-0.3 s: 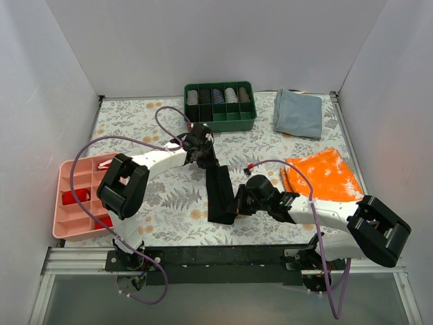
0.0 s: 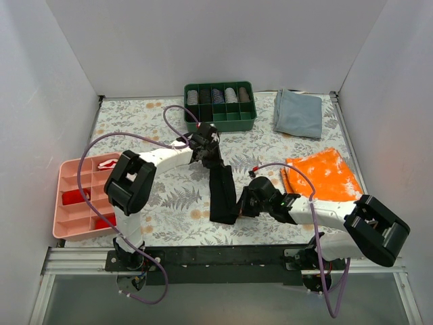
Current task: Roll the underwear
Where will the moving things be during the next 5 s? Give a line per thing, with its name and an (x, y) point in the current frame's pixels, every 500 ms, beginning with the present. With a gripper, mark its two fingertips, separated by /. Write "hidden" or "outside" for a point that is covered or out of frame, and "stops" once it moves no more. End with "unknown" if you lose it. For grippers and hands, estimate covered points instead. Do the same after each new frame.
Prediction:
robot's left gripper: (222, 167)/(224, 166) (224, 170)/(232, 169) (222, 156)/(242, 152) (196, 174)/(211, 168) (210, 187)/(215, 185) (214, 194)/(219, 192) stops
robot's right gripper: (232, 211)/(232, 211) (231, 213)/(232, 213) (236, 198)/(241, 199) (239, 188)/(239, 188) (225, 177)/(225, 177) (228, 182)/(228, 182) (232, 183)/(232, 183) (228, 176)/(228, 176) (226, 179)/(226, 179) (230, 184)/(230, 184) (225, 168)/(225, 168)

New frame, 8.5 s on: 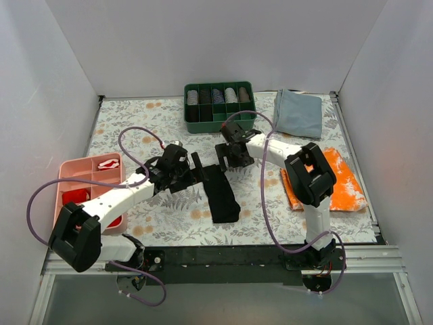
robot's left gripper: (186, 186)/(207, 178) (180, 180)/(200, 171) (192, 156)/(213, 148) (207, 160)/(226, 157) (211, 163)/(229, 161) (211, 164)/(229, 163) (208, 170)/(226, 167) (202, 180)/(221, 176) (203, 170)/(222, 166) (201, 183)/(219, 177) (198, 191)/(216, 184)
robot's right gripper: (224, 171)/(242, 166) (215, 170)/(233, 164) (224, 197)/(241, 190) (205, 229)/(218, 217) (196, 233)/(209, 221) (201, 228)/(216, 217) (221, 221)/(237, 211) (234, 210)/(250, 201) (231, 210)/(248, 207) (228, 208)/(245, 208) (228, 196)/(245, 195)

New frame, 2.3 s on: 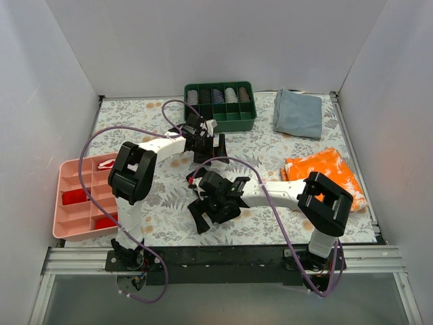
robot's left gripper: (211, 164)/(229, 162) (210, 166)/(228, 164) (204, 176)/(222, 173) (200, 177)/(219, 173) (203, 174)/(222, 169) (199, 187)/(217, 181) (197, 195)/(214, 188) (198, 202)/(215, 194) (196, 203)/(214, 197) (199, 199)/(218, 193) (200, 204)/(218, 196)
robot's right gripper: (199, 231)/(213, 219) (213, 224)/(229, 213) (230, 215)/(246, 205) (234, 206)/(251, 201) (229, 208)/(245, 207) (226, 201)/(243, 201) (230, 189)/(248, 187) (222, 181)/(238, 178) (232, 177)/(248, 176) (229, 176)/(246, 178) (224, 174)/(240, 177)

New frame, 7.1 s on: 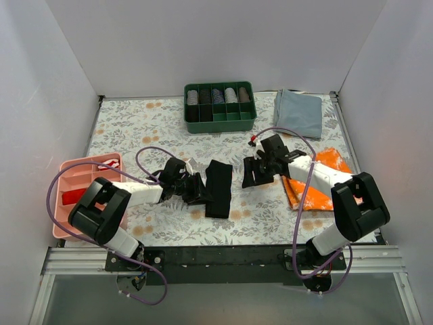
robot's left gripper: (207, 202)/(212, 199) (208, 202)/(210, 201) (205, 200)/(214, 196) (207, 201)/(210, 200) (205, 201)/(206, 201) (207, 201)/(208, 201) (207, 201)/(208, 201) (207, 201)/(208, 201) (207, 201)/(207, 200) (203, 201)/(204, 201) (193, 196)/(200, 192)
robot's right gripper: (242, 186)/(253, 184) (245, 181)/(250, 179) (246, 186)/(254, 181) (241, 194)/(247, 189) (230, 214)/(234, 205) (229, 223)/(233, 211) (224, 221)/(227, 209) (219, 218)/(222, 206) (219, 216)/(220, 211) (216, 215)/(216, 214) (214, 217)/(214, 216)

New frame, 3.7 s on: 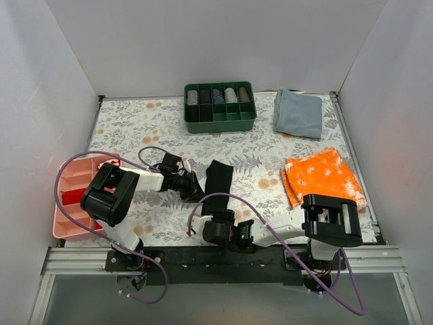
robot's left gripper: (207, 201)/(208, 201) (205, 201)/(206, 200) (201, 200)/(203, 199) (187, 195)/(194, 191) (185, 192)/(193, 188) (186, 194)/(194, 189) (187, 198)/(195, 194) (189, 204)/(197, 201) (193, 203)/(201, 200) (195, 201)/(201, 199) (196, 199)/(202, 197)
robot's right gripper: (218, 217)/(220, 208) (217, 215)/(218, 212) (215, 216)/(215, 215) (213, 215)/(213, 214) (213, 212)/(213, 212) (211, 210)/(211, 209) (212, 205)/(212, 205) (213, 203)/(214, 203) stops

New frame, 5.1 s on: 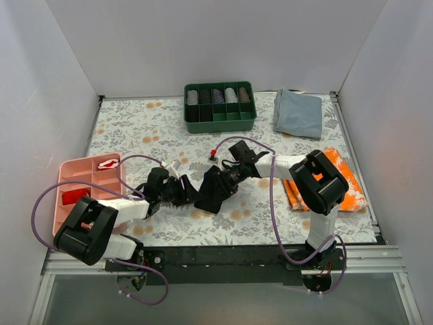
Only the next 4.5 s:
robot's right gripper: (212, 204)/(215, 201) (213, 203)/(213, 203) (213, 205)/(213, 205) (213, 203)/(213, 203) (214, 202)/(214, 202) (215, 202)/(215, 202) (229, 193)/(235, 187) (224, 201)/(231, 191) (213, 215)/(217, 203) (211, 212)/(214, 201)

